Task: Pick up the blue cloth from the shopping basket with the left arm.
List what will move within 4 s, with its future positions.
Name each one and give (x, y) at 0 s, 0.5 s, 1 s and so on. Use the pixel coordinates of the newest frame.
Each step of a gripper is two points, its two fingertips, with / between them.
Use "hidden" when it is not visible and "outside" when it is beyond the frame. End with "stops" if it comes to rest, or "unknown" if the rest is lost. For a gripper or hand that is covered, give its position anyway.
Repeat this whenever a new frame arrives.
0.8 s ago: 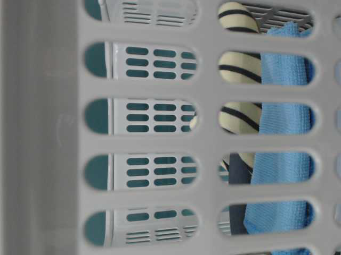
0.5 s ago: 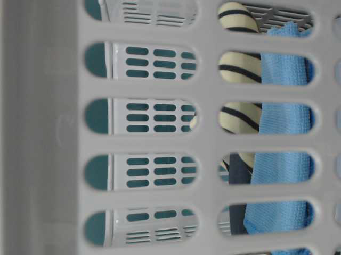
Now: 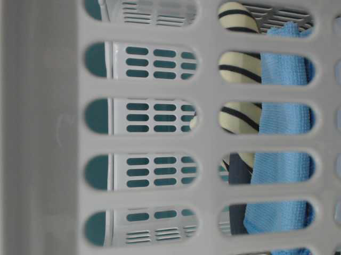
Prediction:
blue cloth: (282, 140) (282, 140) (283, 140) (287, 143) (254, 150) hidden hidden hidden hidden
black and white gripper: outside (128, 143)/(126, 154) (264, 128)/(239, 145) (317, 135)/(315, 152) (258, 146)/(258, 155) outside outside outside outside

